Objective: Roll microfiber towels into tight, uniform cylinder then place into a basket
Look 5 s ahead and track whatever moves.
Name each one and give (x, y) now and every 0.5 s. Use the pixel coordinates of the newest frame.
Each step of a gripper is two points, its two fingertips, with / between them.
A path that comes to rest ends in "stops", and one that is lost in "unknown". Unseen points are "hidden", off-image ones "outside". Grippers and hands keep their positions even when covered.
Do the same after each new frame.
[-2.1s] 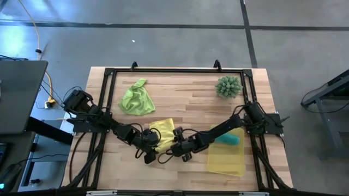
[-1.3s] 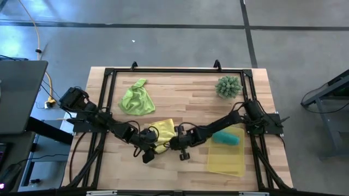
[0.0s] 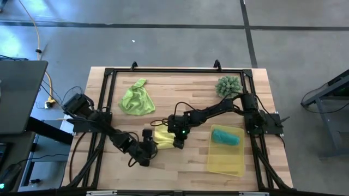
robot's left gripper: (159, 144)/(158, 151) (158, 150)/(158, 151) (155, 155)/(155, 156) stops
robot's right gripper: (175, 147)/(175, 147) (175, 147)/(175, 146) (174, 149)/(173, 146) (175, 155)/(174, 152) (173, 153)/(170, 146) (174, 148)/(172, 143) (173, 156)/(172, 151) (173, 156)/(172, 151) (171, 153)/(170, 149) (171, 151)/(169, 145) (171, 150)/(168, 143)

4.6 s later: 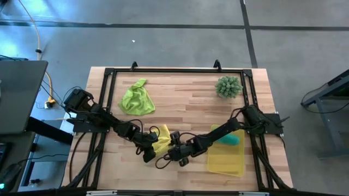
robot's left gripper: (154, 153)/(154, 153) (155, 154)/(155, 154) (155, 156)/(155, 156) (150, 149)/(151, 151) (150, 154)/(150, 156) (155, 156)/(154, 161) stops
robot's right gripper: (171, 151)/(169, 144) (171, 150)/(168, 143) (170, 146)/(169, 143) (173, 152)/(173, 152) (173, 153)/(173, 153) (173, 152)/(173, 152) (172, 152)/(173, 151) (173, 151)/(173, 148) stops

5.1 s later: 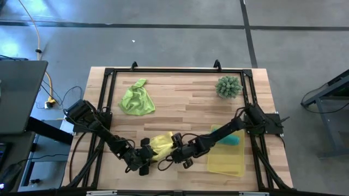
robot's left gripper: (157, 155)/(157, 161) (157, 155)/(157, 161) (155, 155)/(155, 161) (155, 153)/(154, 160) (156, 154)/(155, 160) (158, 151)/(158, 158) (156, 153)/(157, 156) (156, 153)/(157, 154) stops
robot's right gripper: (174, 155)/(172, 148) (174, 150)/(172, 144) (174, 147)/(174, 147) (176, 153)/(176, 153) (175, 151)/(175, 151) (175, 151)/(175, 150) (175, 150)/(173, 146) (175, 154)/(173, 150) (175, 152)/(174, 145) stops

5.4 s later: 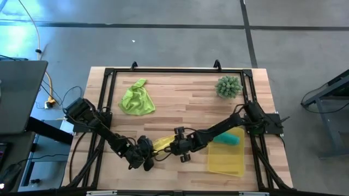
robot's left gripper: (156, 153)/(157, 154) (156, 152)/(156, 154) (148, 145)/(149, 150) (151, 153)/(150, 159) (157, 148)/(157, 155) (156, 151)/(157, 157) (156, 149)/(158, 155) (156, 149)/(158, 155) (157, 149)/(159, 155) (154, 148)/(155, 155) (154, 150)/(153, 158)
robot's right gripper: (175, 147)/(174, 141) (176, 146)/(176, 144) (177, 147)/(177, 147) (176, 152)/(176, 152) (175, 151)/(175, 151) (176, 152)/(175, 148) (176, 156)/(174, 152) (175, 156)/(173, 151) (174, 151)/(172, 144) (175, 148)/(175, 146) (175, 151)/(175, 151)

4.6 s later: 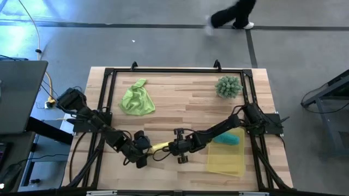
yellow microfiber towel: (162, 148) (163, 149) (162, 150) (162, 150) (162, 149) (162, 148) (168, 147) (179, 146) (199, 144) (225, 145) (231, 145)
rolled teal towel: (226, 138) (226, 138) (226, 138) (226, 138) (226, 138) (226, 138) (226, 138) (226, 138) (226, 138) (230, 138) (233, 138)
robot's right gripper: (175, 147)/(175, 146) (174, 152)/(174, 152) (173, 151)/(173, 151) (174, 150)/(173, 146) (170, 154)/(169, 149) (164, 155)/(163, 146) (165, 151)/(165, 150) (172, 147)/(172, 147) (201, 142)/(201, 142) (224, 147)/(224, 147) (231, 147)/(231, 147)

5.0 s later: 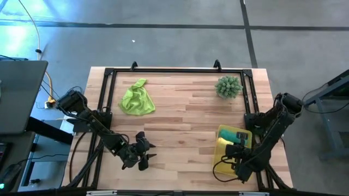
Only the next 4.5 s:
green microfiber towel: (137, 100) (137, 100) (137, 100) (137, 100) (137, 100) (139, 99) (150, 110) (160, 134) (162, 146) (162, 148)
robot's left gripper: (156, 147)/(157, 154) (156, 147)/(157, 154) (156, 147)/(157, 154) (157, 144)/(159, 151) (159, 114)/(164, 119) (143, 106)/(148, 109) (158, 118)/(162, 122) (160, 141)/(162, 147) (156, 161)/(152, 168) (154, 166)/(150, 173)
robot's right gripper: (231, 147)/(231, 147) (230, 147)/(230, 147) (229, 150)/(231, 145) (231, 156)/(232, 149) (222, 149)/(224, 140) (223, 164)/(224, 156) stops

